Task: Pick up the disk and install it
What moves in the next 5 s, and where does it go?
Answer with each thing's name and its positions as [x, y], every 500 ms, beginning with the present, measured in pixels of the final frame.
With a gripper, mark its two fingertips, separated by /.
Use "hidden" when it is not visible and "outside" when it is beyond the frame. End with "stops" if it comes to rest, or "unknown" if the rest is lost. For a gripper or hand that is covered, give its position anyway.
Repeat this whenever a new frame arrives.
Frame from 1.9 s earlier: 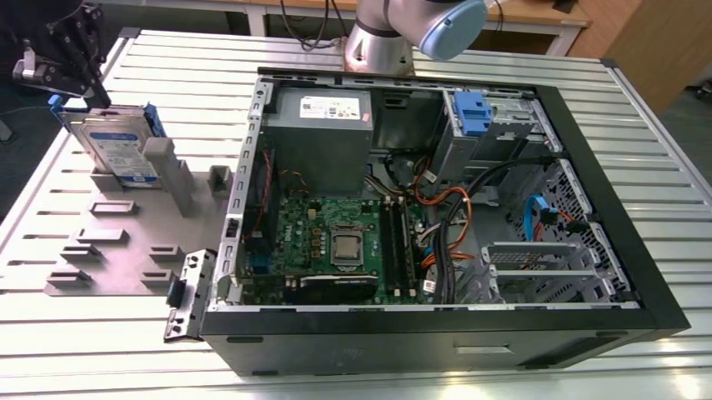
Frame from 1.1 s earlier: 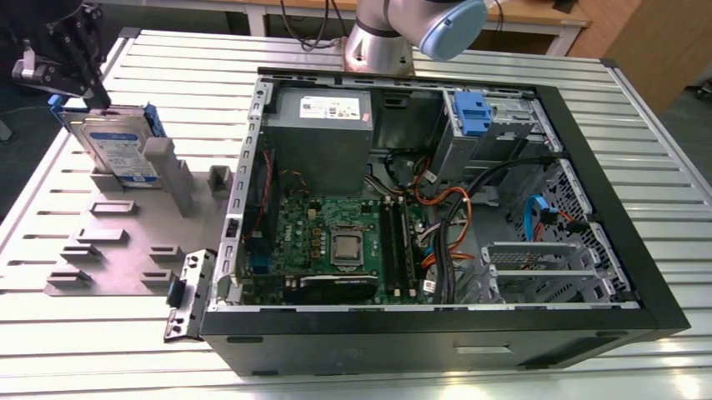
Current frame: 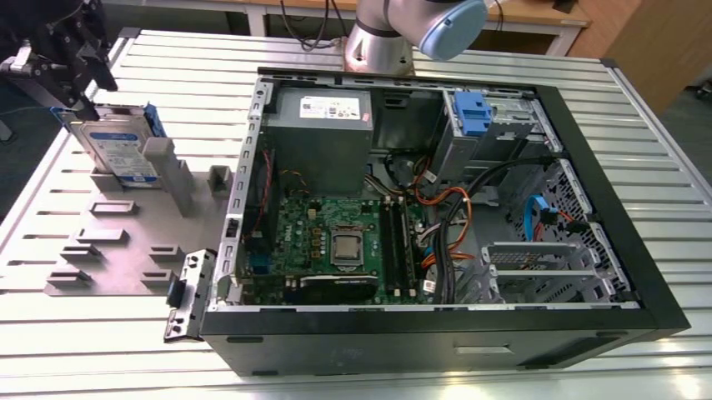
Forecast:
gripper: [111, 99]/[95, 125] [112, 96]/[93, 127] [114, 100]/[96, 132] [117, 106]/[99, 137] [120, 112]/[102, 143] [122, 116]/[106, 147] [121, 116]/[106, 147] [120, 114]/[105, 145] stops

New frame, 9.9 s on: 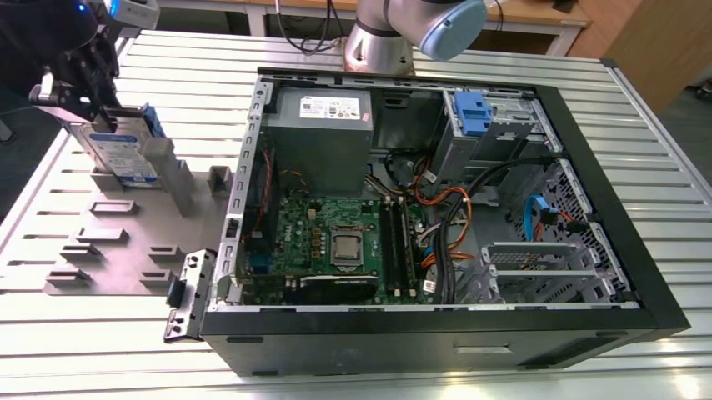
hard disk in blue caddy: [120, 147] [120, 147] [120, 147] [119, 146] [118, 146] [118, 146] [118, 146] [116, 143] [114, 140] [109, 131] [102, 120]
gripper: [117, 122]/[110, 137] [117, 123]/[110, 137] [117, 123]/[109, 137] [116, 121]/[108, 135] [115, 121]/[108, 136] [115, 122]/[108, 136] [115, 122]/[108, 136] [115, 121]/[107, 135] [111, 115]/[103, 129] [106, 106]/[98, 120] [98, 92]/[89, 106]

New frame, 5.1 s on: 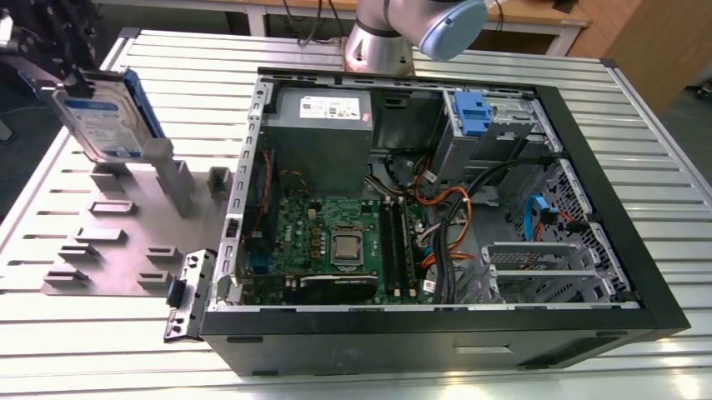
hard disk in blue caddy: [101, 118] [95, 106] [87, 91] [79, 77] [71, 63] [60, 44] [51, 29] [47, 21] [47, 20] [55, 20] [62, 21]
gripper: [96, 88]/[87, 103] [87, 72]/[77, 86] [77, 54]/[66, 69] [68, 39]/[57, 54] [57, 19]/[45, 34] outside/[30, 11] outside outside outside outside outside

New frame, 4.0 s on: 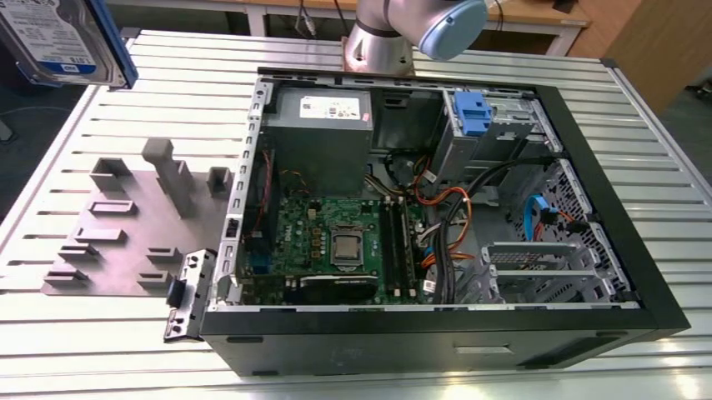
hard disk in blue caddy: [47, 20] [55, 20] [62, 21] [70, 21] [78, 21] [88, 21] [100, 22] [109, 22] [117, 23] [125, 23] [134, 23]

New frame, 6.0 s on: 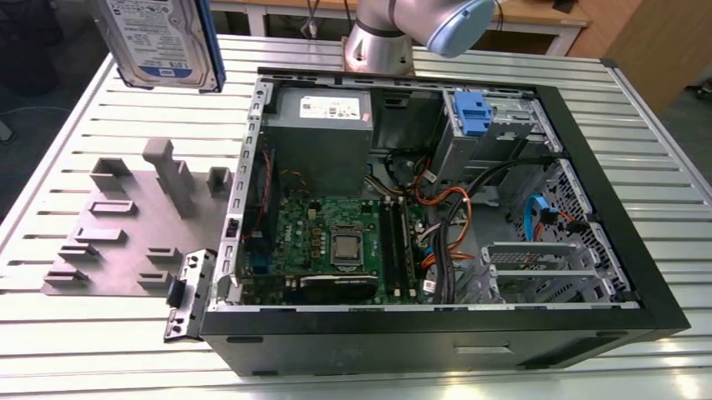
hard disk in blue caddy: [150, 24] [159, 25] [167, 25] [176, 25] [185, 26] [195, 26] [205, 26] [214, 27] [217, 27] [220, 27] [223, 27]

